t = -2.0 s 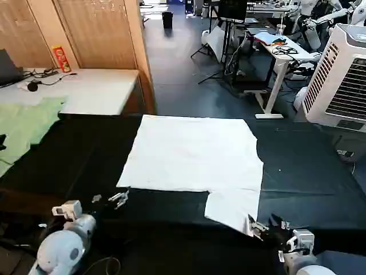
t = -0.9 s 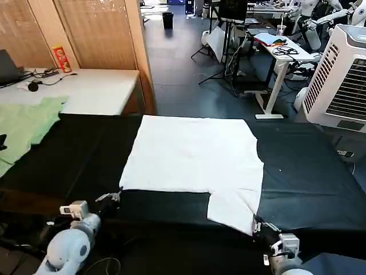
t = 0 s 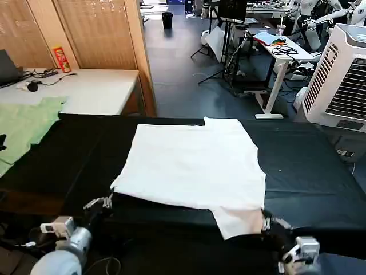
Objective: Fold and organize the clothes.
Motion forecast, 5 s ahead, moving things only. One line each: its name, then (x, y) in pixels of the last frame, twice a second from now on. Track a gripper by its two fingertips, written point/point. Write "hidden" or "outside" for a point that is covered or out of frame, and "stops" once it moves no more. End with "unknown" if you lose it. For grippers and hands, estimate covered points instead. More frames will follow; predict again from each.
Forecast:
white printed T-shirt: (196, 168) (193, 156) (194, 152) (194, 151) (194, 151) (194, 151) (192, 155) (187, 160) (184, 169) (183, 172) (182, 172)
robot's left gripper: (115, 188)/(115, 188) (118, 165)/(118, 165) (126, 156)/(126, 156) (117, 154)/(135, 154) (118, 159)/(135, 160) (126, 169)/(126, 169) (123, 177)/(123, 177) (112, 180)/(112, 180) (104, 184)/(104, 184) (89, 192)/(111, 195) (99, 167)/(119, 167)
robot's right gripper: (263, 196)/(263, 196) (259, 165)/(260, 165) (252, 151)/(252, 151) (243, 155)/(260, 153) (248, 175)/(266, 172) (252, 177)/(258, 176) (260, 180)/(264, 180) (258, 189)/(258, 189) (256, 207)/(256, 207) (245, 205)/(265, 201) (246, 161)/(264, 159)

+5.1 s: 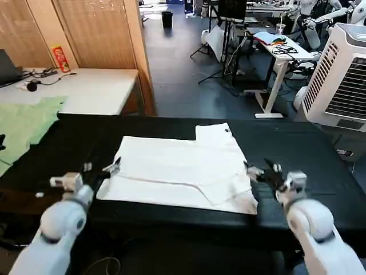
white printed T-shirt: (182, 172) (182, 172) (182, 172) (182, 172) (182, 172) (180, 171) (178, 173) (178, 178) (177, 182) stops
robot's left gripper: (102, 158)/(122, 158) (116, 137)/(132, 136) (123, 131)/(138, 130) (126, 136)/(130, 136) (127, 137)/(128, 137) (123, 134)/(124, 134) (115, 143)/(116, 143) (107, 166)/(109, 166) (97, 174)/(115, 176) (90, 165)/(108, 164) (106, 161)/(119, 159)
robot's right gripper: (245, 154)/(263, 152) (235, 130)/(251, 127) (229, 131)/(244, 130) (222, 136)/(235, 134) (227, 136)/(228, 136) (233, 129)/(234, 128) (242, 145)/(243, 145) (242, 170)/(243, 170) (233, 178)/(250, 173) (242, 151)/(260, 149) (232, 156)/(246, 155)

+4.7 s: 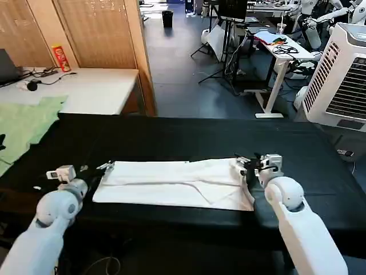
white printed T-shirt: (177, 184) (177, 184) (178, 184) (183, 184) (187, 185) (189, 185) (189, 185) (178, 184) (153, 182) (154, 182) (166, 183)
robot's left gripper: (97, 161)/(115, 159) (111, 162)/(113, 161) (114, 163)/(114, 163) (120, 160)/(124, 160) (106, 152)/(124, 152) (108, 170)/(125, 168) (118, 178)/(124, 178) (124, 178)/(124, 178) (80, 168)/(80, 168) (110, 167)/(110, 167) (176, 172)/(176, 172)
robot's right gripper: (237, 152)/(253, 151) (234, 158)/(241, 158) (241, 159)/(242, 159) (254, 161)/(260, 160) (247, 159)/(265, 156) (247, 164)/(266, 161) (246, 165)/(265, 162) (245, 163)/(264, 160) (247, 165)/(267, 163) (251, 168)/(271, 166) (260, 173)/(281, 171)

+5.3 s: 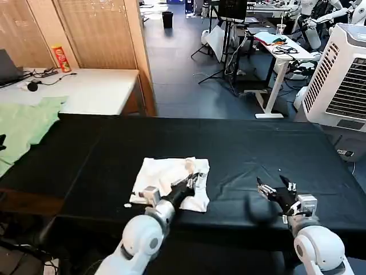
white printed T-shirt: (172, 184) (174, 184) (174, 184) (174, 184) (174, 184) (166, 181) (147, 176) (100, 165) (102, 167) (128, 175) (148, 178)
robot's left gripper: (196, 172)/(196, 172) (196, 173)/(214, 174) (171, 160)/(189, 161) (132, 162)/(149, 161) (136, 172)/(150, 167) (146, 174)/(146, 174) (132, 166)/(132, 166) (74, 135)/(74, 135) (127, 160)/(127, 160) (159, 160)/(178, 165) (151, 155)/(170, 160)
robot's right gripper: (259, 174)/(279, 173) (251, 171)/(270, 169) (216, 172)/(234, 166) (210, 173)/(226, 167) (209, 159)/(228, 155) (211, 156)/(230, 152) (220, 157)/(239, 153) (219, 158)/(238, 155) (219, 164)/(238, 160) (201, 174)/(219, 170) (174, 180)/(190, 177)

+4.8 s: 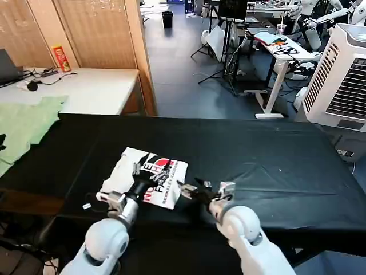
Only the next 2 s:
white printed T-shirt: (144, 179) (156, 176) (166, 174) (167, 174) (169, 174)
robot's left gripper: (154, 154)/(174, 160) (146, 156)/(166, 161) (139, 160)/(159, 164) (129, 171)/(149, 173) (112, 191)/(134, 191)
robot's right gripper: (185, 177)/(201, 174) (180, 179)/(181, 178) (188, 169)/(203, 168) (209, 168)/(226, 161) (232, 195)/(253, 190)

